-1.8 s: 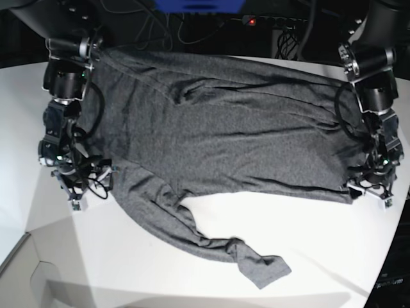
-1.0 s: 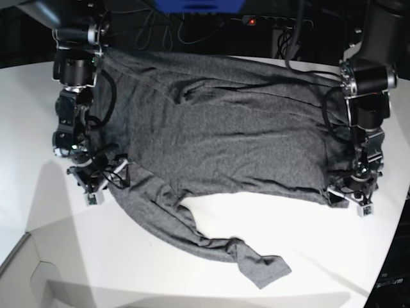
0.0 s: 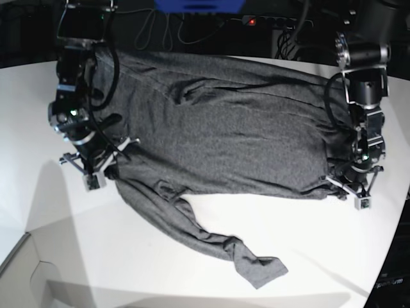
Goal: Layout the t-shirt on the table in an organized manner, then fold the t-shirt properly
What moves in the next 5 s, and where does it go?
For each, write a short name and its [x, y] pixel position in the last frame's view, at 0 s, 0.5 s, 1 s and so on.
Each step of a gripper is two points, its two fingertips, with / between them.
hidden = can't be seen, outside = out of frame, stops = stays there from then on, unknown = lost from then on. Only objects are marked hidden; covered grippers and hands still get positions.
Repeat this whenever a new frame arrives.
gray long-sleeved t-shirt: [214, 135] [214, 125] [211, 115] [207, 108] [205, 105] [204, 104] [204, 103] [203, 103] [202, 103] [201, 110] [201, 114]
robot's left gripper: [340, 193]/[339, 194] [362, 197]/[360, 197] [371, 160]/[370, 161] [376, 142]/[375, 142] [378, 122]/[377, 122] [377, 116]/[375, 117] [381, 114]/[371, 117] [380, 113]/[370, 117] stops
robot's right gripper: [117, 175]/[116, 175] [124, 148]/[123, 149] [115, 116]/[114, 116] [116, 93]/[115, 94] [115, 92]/[114, 93] [117, 85]/[116, 85] [116, 74]/[107, 79] [96, 100]/[82, 106] [111, 80]/[98, 84] [105, 104]/[93, 107] [78, 111]/[65, 115]

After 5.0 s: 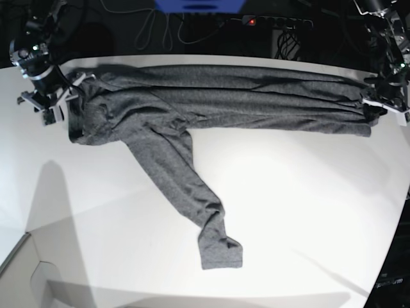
gray long-sleeved t-shirt: [201, 114] [200, 115] [199, 116] [199, 116] [199, 116] [202, 113] [206, 110] [211, 106] [216, 105] [218, 104] [219, 103]
robot's left gripper: [377, 114]/[367, 119] [375, 117]/[365, 121] [370, 124]/[360, 129] [382, 112]/[373, 117] [381, 112]/[372, 118] [379, 112]/[370, 117] [379, 114]/[370, 120] [393, 116]/[374, 127] [404, 131]/[382, 142] outside/[393, 140] outside/[400, 131]
robot's right gripper: [78, 111]/[65, 115] [131, 173]/[113, 181] [185, 200]/[170, 206] [180, 208]/[165, 211] [189, 202]/[180, 203] [189, 216]/[188, 216] [243, 178]/[242, 179] [244, 172]/[243, 173] [278, 140]/[277, 141] [298, 114]/[297, 115] [306, 102]/[305, 104]

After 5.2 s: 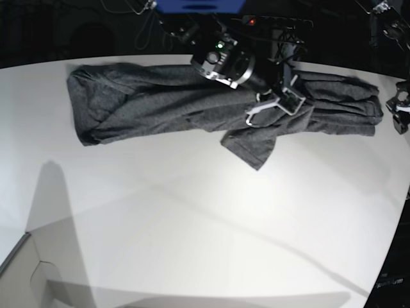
robot's left gripper: outside/[400, 130] outside/[401, 128] outside/[401, 128] outside/[389, 153] [287, 177]/[257, 164] [251, 154]/[222, 139] [252, 143]/[223, 130] [263, 146]/[234, 135] [254, 145]/[235, 138] [246, 146]/[242, 145] [316, 168]/[314, 168]
robot's right gripper: [315, 97]/[314, 98] [322, 85]/[321, 86] [321, 76]/[318, 82] [282, 99]/[271, 112] [151, 127]/[137, 132] [140, 120]/[126, 124] stops

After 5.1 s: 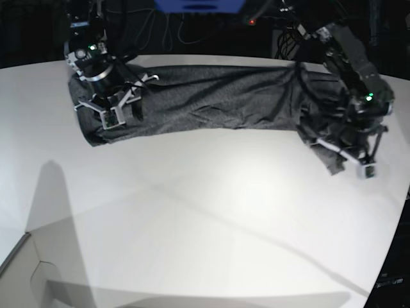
robot's left gripper: [333, 160]/[332, 161] [391, 131]/[390, 132] [381, 114]/[380, 115] [385, 108]/[372, 113] [404, 106]/[389, 113] [392, 109]/[378, 114] [394, 106]/[368, 114] [385, 104]/[359, 114] [384, 106]/[358, 117] [367, 118]/[339, 122] [353, 120]/[347, 121]
robot's right gripper: [141, 118]/[127, 123] [148, 115]/[135, 121] [151, 114]/[138, 120] stops

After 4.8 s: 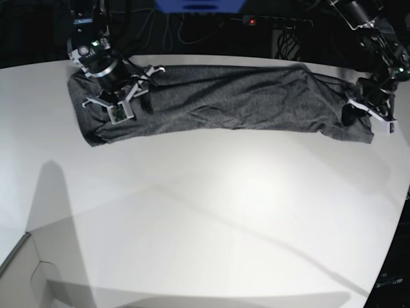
gray long-sleeved t-shirt: [217, 101] [217, 101] [230, 103] [240, 105] [223, 104] [209, 102] [202, 101] [198, 101] [194, 100] stops
robot's left gripper: [356, 118]/[344, 120] [355, 119]/[351, 120] [374, 119]/[370, 120] [370, 134]/[365, 134] [301, 132]/[295, 130] [254, 124]/[248, 121] [236, 127]/[231, 123] [234, 137]/[228, 132] [212, 125]/[207, 121] [213, 126]/[203, 115] [219, 139]/[197, 117]
robot's right gripper: [151, 111]/[138, 116] [150, 111]/[137, 116] [144, 108]/[131, 113] [125, 112]/[111, 116] [116, 115]/[102, 118] [116, 111]/[103, 114] [116, 111]/[102, 114] [116, 111]/[102, 114] [116, 112]/[102, 115] [116, 112]/[102, 115] [104, 111]/[91, 113]

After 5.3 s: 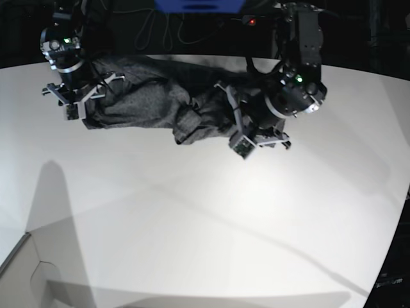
gray long-sleeved t-shirt: [190, 99] [189, 100] [187, 100] [188, 100] [187, 100] [185, 100] [184, 100] [183, 107] [186, 111] [193, 110] [192, 110]
robot's left gripper: [230, 137]/[221, 129] [183, 112]/[177, 103] [243, 137]/[235, 129] [263, 132]/[255, 127] [265, 131]/[257, 125] [266, 132]/[257, 126] [266, 133]/[257, 127] [263, 135]/[255, 129] [280, 134]/[271, 129] [291, 147]/[282, 142] [307, 142]/[297, 137]
robot's right gripper: [103, 113]/[89, 115] [103, 112]/[89, 114] [80, 116]/[65, 116] [86, 111]/[64, 111] [146, 114]/[125, 120] [202, 121]/[196, 124] [192, 89]/[187, 91] [191, 91]/[186, 93] [203, 94]/[198, 97] [210, 98]/[205, 101] [151, 115]/[137, 119]

